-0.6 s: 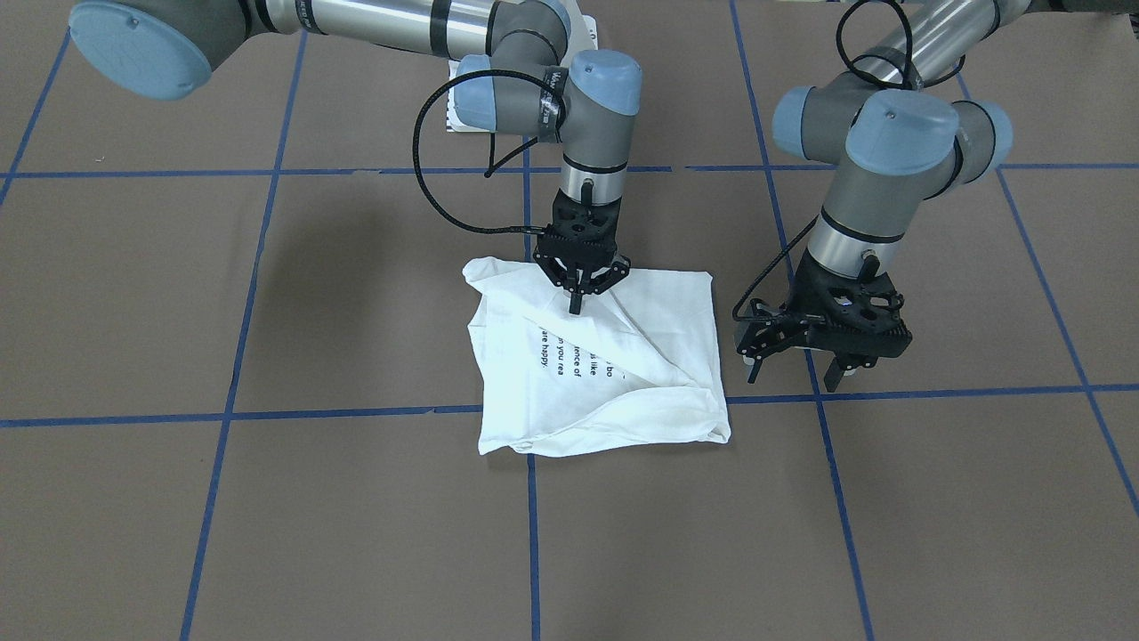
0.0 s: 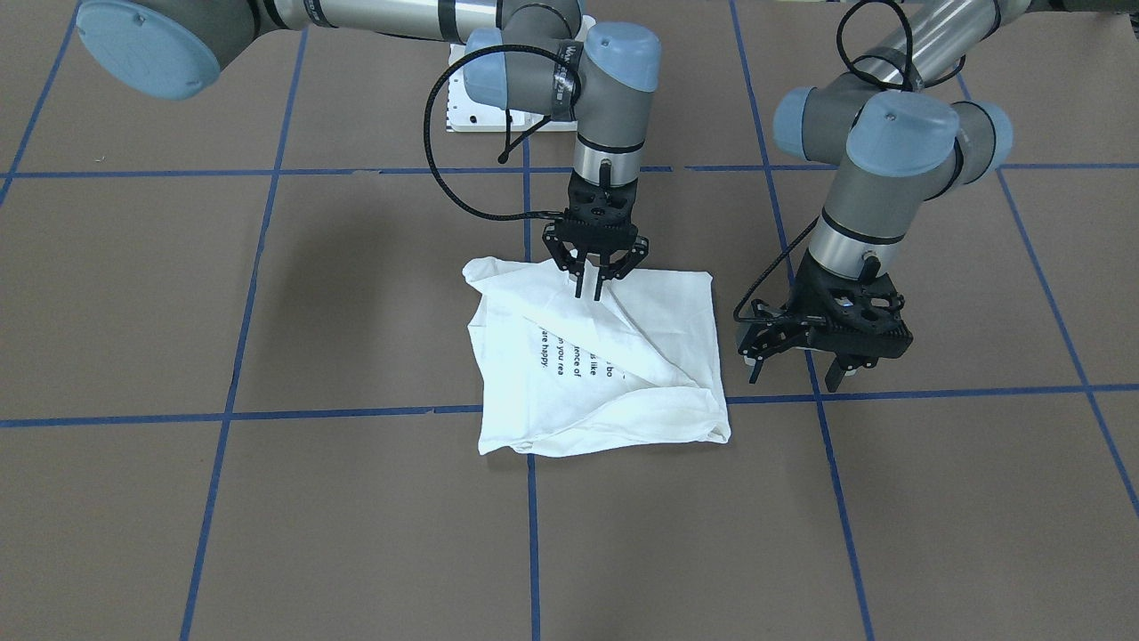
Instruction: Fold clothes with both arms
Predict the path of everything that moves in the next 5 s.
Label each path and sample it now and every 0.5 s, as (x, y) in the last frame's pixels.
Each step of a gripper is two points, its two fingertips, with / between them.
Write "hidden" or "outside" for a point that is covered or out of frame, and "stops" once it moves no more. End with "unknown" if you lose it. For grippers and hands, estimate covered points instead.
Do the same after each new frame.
robot's left gripper: (827, 387)/(754, 379) (839, 391)/(766, 382) (867, 397)/(791, 385) (872, 398)/(796, 387) (878, 400)/(802, 389) (879, 400)/(803, 389) (880, 400)/(804, 389) (882, 398)/(806, 388) (883, 396)/(808, 387) (882, 395)/(806, 384) (886, 368)/(810, 353)
robot's right gripper: (590, 297)/(583, 297) (613, 274)/(558, 274) (630, 268)/(571, 279) (608, 266)/(564, 284) (604, 263)/(569, 282) (595, 267)/(566, 285) (577, 289)/(577, 289) (558, 332)/(558, 333) (550, 384)/(540, 390) (550, 401)/(497, 427) (520, 400)/(450, 432)

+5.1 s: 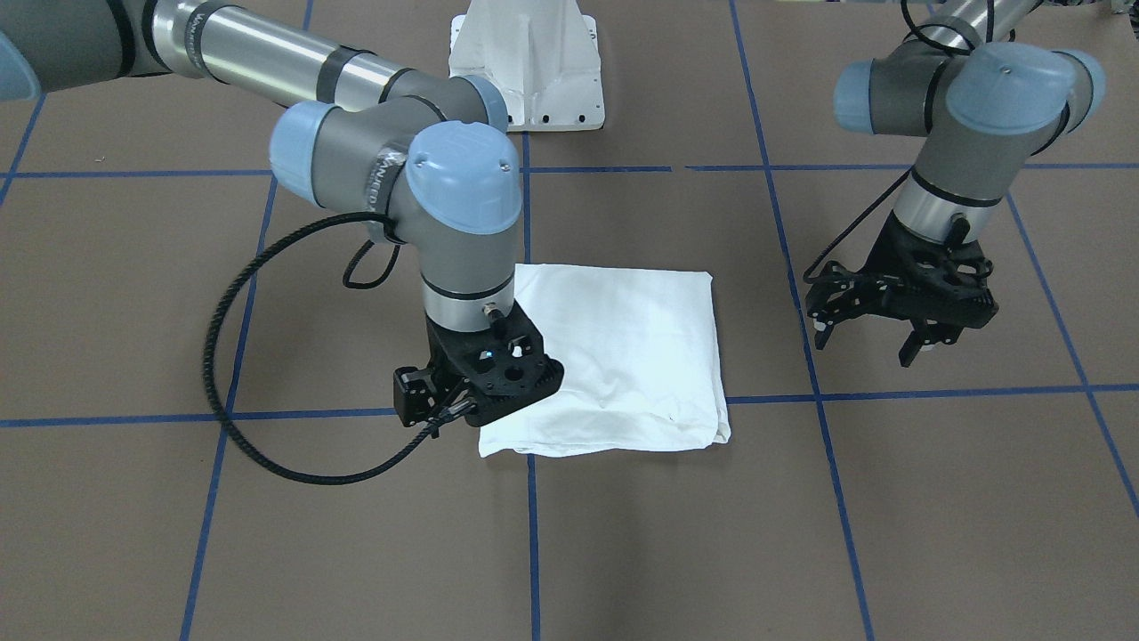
robot's left gripper: (894, 363)/(818, 348) (1065, 309)/(977, 291) outside/(1126, 275) outside outside outside outside outside stops
robot's right gripper: (511, 398)/(439, 430) (328, 367)/(239, 394) (80, 332)/outside outside outside outside outside outside outside stops

